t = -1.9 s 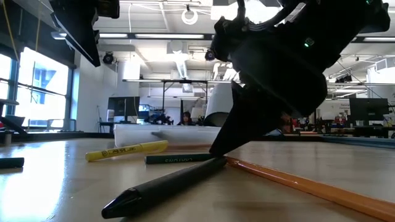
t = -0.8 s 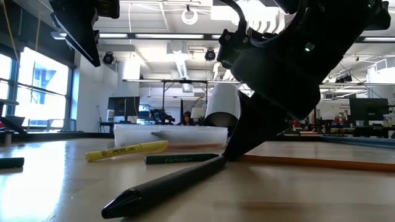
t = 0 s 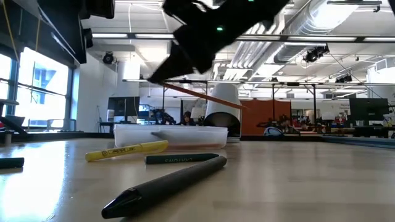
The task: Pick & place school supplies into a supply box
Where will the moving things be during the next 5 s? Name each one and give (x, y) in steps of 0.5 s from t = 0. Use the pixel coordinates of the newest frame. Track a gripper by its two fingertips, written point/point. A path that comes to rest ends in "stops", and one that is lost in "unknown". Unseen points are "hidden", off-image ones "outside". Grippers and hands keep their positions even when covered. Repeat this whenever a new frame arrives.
orange pencil: (199, 95) (174, 121) hidden hidden hidden hidden hidden hidden hidden hidden hidden
dark green crayon: (181, 158) (181, 158) (181, 158) (181, 158) (181, 158) (181, 158) (180, 158) (182, 158) (183, 147) hidden hidden
black pen: (164, 186) (164, 186) (164, 186) (164, 186) (164, 186) (164, 186) (164, 186) (147, 187) (132, 189) (122, 190) (117, 190)
robot's left gripper: (86, 63)/(82, 52) (90, 57)/(86, 49) (88, 61)/(82, 55) (87, 61)/(82, 55) (90, 61)/(85, 56) (99, 56)/(94, 50) (98, 56)/(94, 50) (98, 56)/(94, 50) (98, 56)/(94, 50) (99, 56)/(94, 50) (101, 56)/(98, 51)
robot's right gripper: (151, 80)/(151, 80) (126, 116)/(126, 116) (131, 122)/(131, 121) (122, 104)/(125, 100) (107, 93)/(111, 94) (155, 124)/(156, 121) (173, 180)/(172, 175) (173, 200)/(172, 193) (169, 185)/(169, 184) (157, 109)/(158, 109) (165, 128)/(167, 127)

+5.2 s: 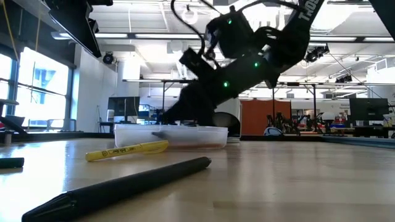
black pen: (117, 190) (109, 189) (102, 188) (94, 187) (90, 176) (106, 160) (136, 141) (165, 121) hidden hidden hidden
robot's left gripper: (101, 56)/(98, 51) (104, 55)/(100, 50) (104, 54)/(101, 49) (106, 54)/(103, 48) (107, 54)/(104, 48) (111, 53)/(109, 49) (115, 50)/(113, 46) stops
robot's right gripper: (159, 121)/(161, 119) (136, 89)/(137, 91) (175, 155)/(167, 148) (184, 208)/(170, 192) (183, 220)/(171, 208) (143, 155)/(142, 154) (152, 87)/(152, 87) (175, 119)/(176, 118) (169, 114)/(171, 111) (142, 80)/(143, 81) (109, 98)/(111, 98)

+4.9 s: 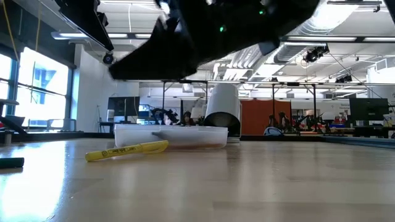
yellow highlighter: (127, 150) (127, 150) (129, 151) (134, 151) (136, 150) (135, 149) (172, 115) (179, 129) stops
robot's left gripper: (113, 49)/(109, 44) (116, 49)/(111, 46) (127, 42)/(125, 39) (130, 40)/(127, 37) (130, 40)/(128, 39) (130, 40)/(128, 39) (129, 40)/(128, 38) (129, 40)/(128, 38) (131, 38)/(130, 37) (133, 33)/(129, 26) (48, 67)/(31, 50)
robot's right gripper: (111, 71)/(114, 74) (111, 106)/(112, 105) (139, 143)/(137, 139) (144, 144)/(142, 141) (147, 185)/(144, 182) (122, 150)/(122, 150) (157, 116)/(157, 115) (157, 124)/(158, 123) (107, 72)/(110, 73) (103, 61)/(109, 62) (130, 34)/(132, 33)

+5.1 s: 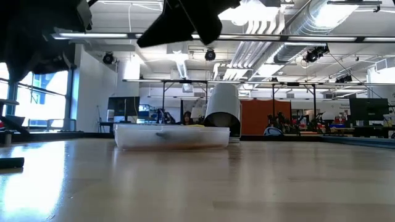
dark green crayon: (11, 163) (11, 163) (11, 163) (10, 163) (8, 166) (3, 172) (1, 175) stops
robot's left gripper: (19, 78)/outside outside outside outside outside outside outside (30, 81)/(28, 72) (62, 38)/(61, 22) (62, 35)/(58, 18) (60, 35)/(55, 18)
robot's right gripper: (138, 42)/(139, 40) (148, 55)/(147, 51) (155, 60)/(154, 55) (183, 57)/(183, 51) (186, 60)/(185, 55) (170, 63)/(168, 59) outside (59, 10)/(56, 14) outside outside outside

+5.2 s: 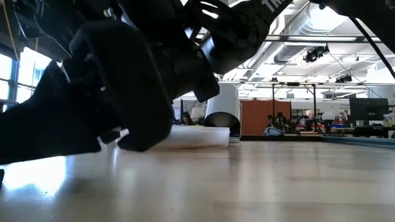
dark green crayon: (1, 176) (1, 178) (12, 118) hidden hidden hidden hidden hidden hidden hidden hidden
robot's left gripper: (59, 34)/(54, 17) (58, 34)/(53, 17) (58, 34)/(52, 17) (56, 37)/(51, 20) (56, 37)/(51, 21) (76, 41)/(76, 29) (96, 52)/(99, 47) (113, 95)/(114, 95) (130, 121)/(130, 121) (133, 135)/(134, 135) (137, 136)/(137, 136)
robot's right gripper: outside outside outside (145, 76)/(145, 76) (161, 115)/(162, 115) (155, 84)/(156, 84) (169, 73)/(169, 73) (145, 63)/(145, 63) (176, 118)/(176, 118) (194, 126)/(194, 126) (210, 146)/(210, 145)

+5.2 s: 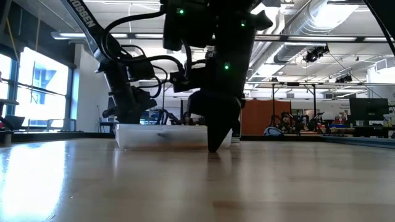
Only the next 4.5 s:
translucent supply box with hinged lid: (173, 136) (175, 137) (177, 137) (184, 137) (191, 138) (191, 130) (189, 121) (189, 116) (190, 127) (187, 131)
robot's left gripper: (138, 136)/(139, 136) (147, 121)/(148, 121) (131, 124)/(131, 124) (135, 130)/(135, 130) (143, 125)/(143, 125) (152, 115)/(152, 115) (157, 86)/(157, 86) (167, 35)/(167, 34) (156, 55)/(157, 54) (150, 95)/(151, 94)
robot's right gripper: (221, 161)/(221, 161) (218, 154)/(218, 154) (223, 154)/(223, 154) (228, 153)/(228, 153) (227, 153)/(227, 153) (229, 155)/(229, 155) (228, 153)/(228, 153) (223, 153)/(223, 153) (231, 94)/(231, 94) (224, 115)/(224, 115)

